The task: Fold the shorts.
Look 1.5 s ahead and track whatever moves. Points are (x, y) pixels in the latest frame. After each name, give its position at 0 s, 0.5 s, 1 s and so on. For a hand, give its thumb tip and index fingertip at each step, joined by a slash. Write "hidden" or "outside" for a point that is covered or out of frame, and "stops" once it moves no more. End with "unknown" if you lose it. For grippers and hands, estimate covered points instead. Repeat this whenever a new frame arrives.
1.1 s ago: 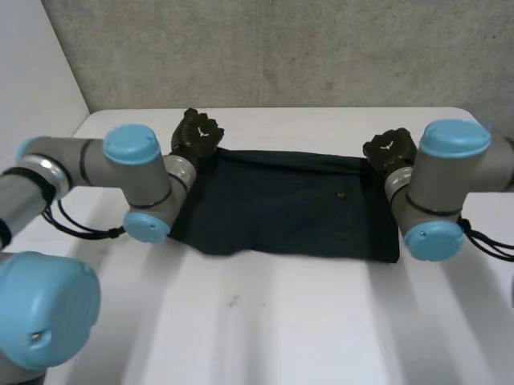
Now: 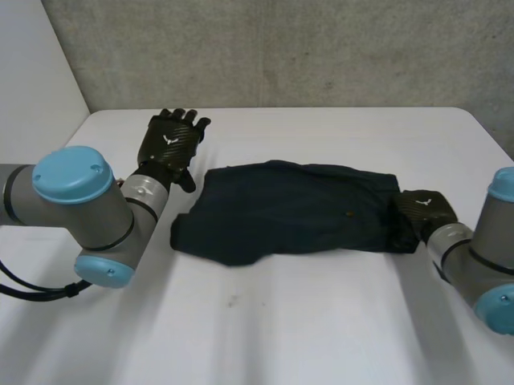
dark shorts: (289, 212) (311, 225) (275, 233) (277, 233)
left robot hand: (191, 189)/(208, 120) (179, 174)/(195, 96) (194, 151)/(207, 64) (230, 238)/(237, 183)
right robot hand: (398, 233)/(391, 210) (389, 190)/(375, 165) (277, 201)/(243, 155) (322, 234)/(307, 193)

